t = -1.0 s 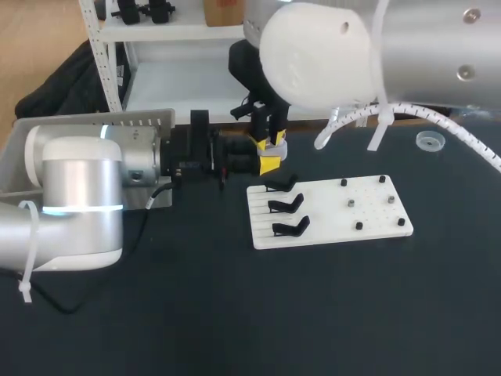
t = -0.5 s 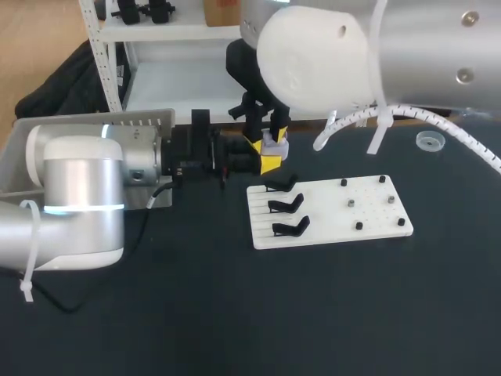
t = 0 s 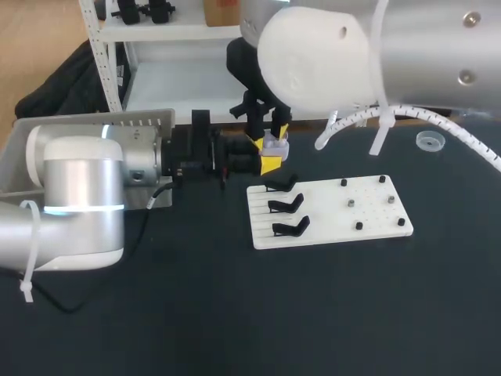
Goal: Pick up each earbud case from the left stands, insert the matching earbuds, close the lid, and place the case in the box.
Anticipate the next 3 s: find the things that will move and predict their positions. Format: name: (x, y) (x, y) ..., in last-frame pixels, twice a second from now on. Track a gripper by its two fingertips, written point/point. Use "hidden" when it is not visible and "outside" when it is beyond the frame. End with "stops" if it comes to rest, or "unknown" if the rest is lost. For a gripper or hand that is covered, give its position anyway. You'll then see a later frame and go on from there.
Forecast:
purple earbud case: (273, 147) (273, 147) (273, 147) (271, 146) (229, 143) (161, 139) (106, 136)
robot's left gripper: (278, 151)/(280, 159) (278, 150)/(280, 159) (278, 151)/(280, 159) (278, 150)/(280, 159) (231, 118)/(234, 128) (136, 111)/(140, 119) (111, 142)/(115, 149)
robot's right gripper: (261, 145)/(276, 137) (258, 109)/(276, 102) (273, 130)/(288, 124) (277, 128)/(293, 123) (300, 114)/(347, 118) (310, 120)/(358, 125) (310, 120)/(358, 125)

